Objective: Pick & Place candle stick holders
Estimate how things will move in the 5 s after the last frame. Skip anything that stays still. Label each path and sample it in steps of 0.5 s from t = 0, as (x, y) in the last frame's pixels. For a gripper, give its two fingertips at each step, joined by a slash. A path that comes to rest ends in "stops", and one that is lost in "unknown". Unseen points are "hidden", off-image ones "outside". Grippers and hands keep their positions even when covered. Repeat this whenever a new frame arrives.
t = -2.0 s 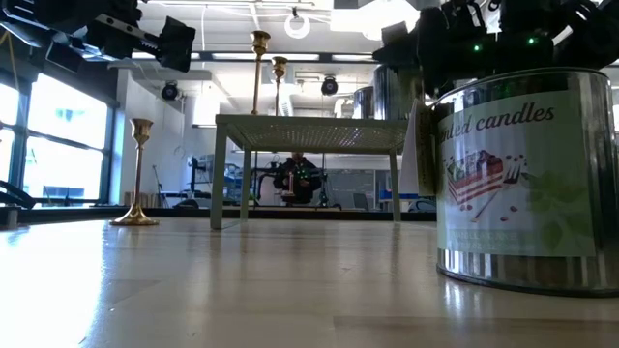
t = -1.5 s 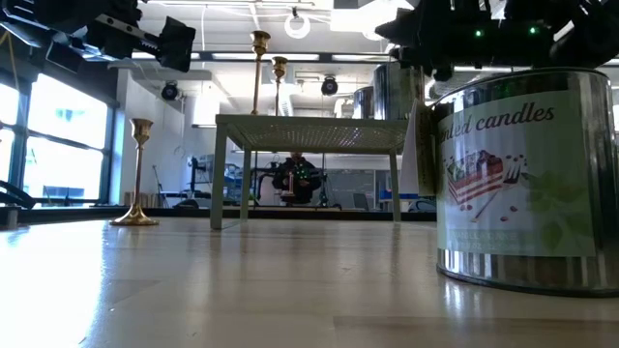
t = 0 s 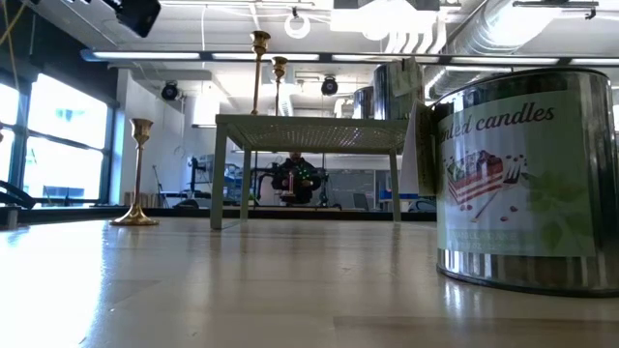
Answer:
robot's left gripper: outside (128, 69)/(93, 30) (130, 106)/(115, 103) (156, 82)/(137, 77) (152, 88)/(134, 78) (152, 115)/(139, 100) (149, 123)/(139, 107) (143, 123)/(142, 114) (143, 126)/(144, 115) (146, 135)/(144, 127) (144, 134)/(144, 128)

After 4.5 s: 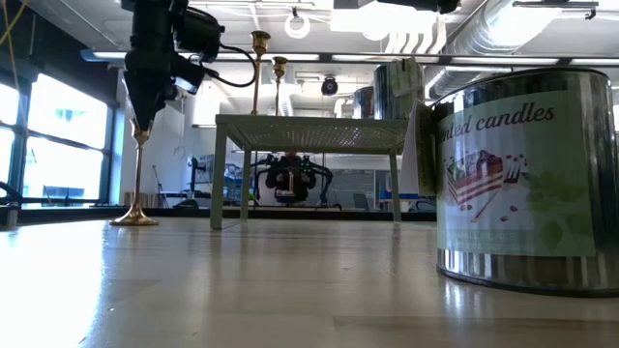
brass candlestick holder: (137, 174) (137, 174) (127, 172) (117, 170) (111, 158) (121, 105) (116, 69) (158, 35) (226, 22) (256, 31) (277, 39)
robot's left gripper: (146, 135)/(144, 127) (144, 134)/(144, 128) (143, 133)/(144, 130) (139, 132)/(139, 130) (122, 115)/(119, 113) (148, 53)/(144, 44) (122, 20)/(114, 3) (152, 13)/outside outside (236, 6)/outside outside

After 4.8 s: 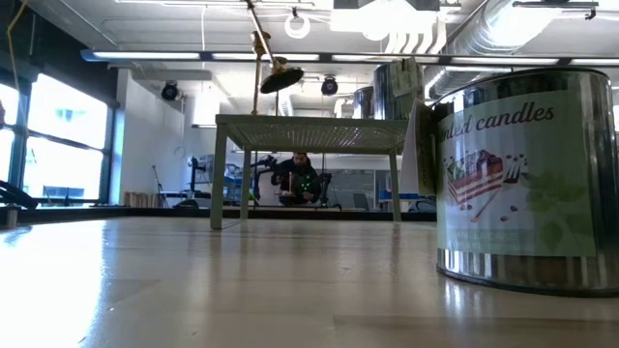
brass candlestick holder: (266, 36) (287, 42) (285, 48) (282, 64) stops
robot's left gripper: outside (270, 6)/outside (269, 12)/(267, 3) (268, 34)/(266, 25) stops

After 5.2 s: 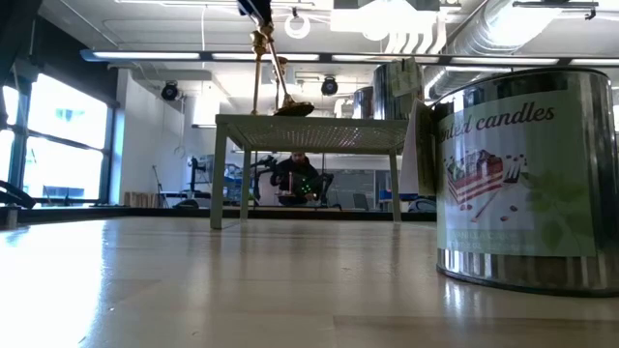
robot's right gripper: outside outside outside outside outside outside outside outside outside outside/(373, 11) outside/(373, 11)

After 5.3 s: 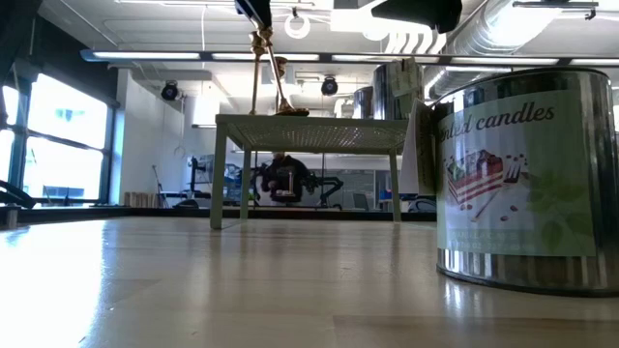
brass candlestick holder: (277, 71) (277, 71) (277, 71) (280, 71) (284, 71) (288, 71) stops
robot's left gripper: (267, 36)/(267, 28) (267, 35)/(266, 27) (266, 37)/(267, 30) (267, 35)/(267, 27) (268, 37)/(266, 19) (271, 19)/outside outside outside outside (163, 1)/outside outside
robot's right gripper: outside/(373, 11) outside/(373, 12) outside/(373, 14) outside/(373, 15) outside/(373, 16) outside/(370, 12) outside/(402, 1) outside/(438, 12) outside/(467, 1) outside/(513, 49) (491, 24)/(502, 96)

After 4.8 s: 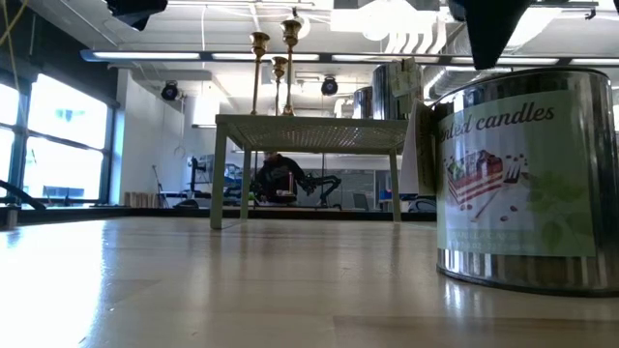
scented candle tin with green label: (529, 181) (529, 181) (529, 181) (530, 181) (518, 182) (507, 162) (497, 138) (441, 40) (383, 0) (364, 0) (358, 0)
robot's left gripper: (164, 5)/outside (161, 1)/outside (156, 13)/outside (154, 13)/outside (154, 12)/outside (154, 15)/outside (154, 14)/outside (172, 15)/outside (152, 17)/outside (169, 69)/(126, 44) (156, 99)/(96, 74)
robot's right gripper: outside/(483, 69) (501, 68)/(504, 117) (495, 59)/(502, 114) (520, 102)/(517, 135) (509, 190)/(511, 199) (456, 194)/(477, 202) (452, 179)/(469, 189) outside/(423, 43) outside outside outside

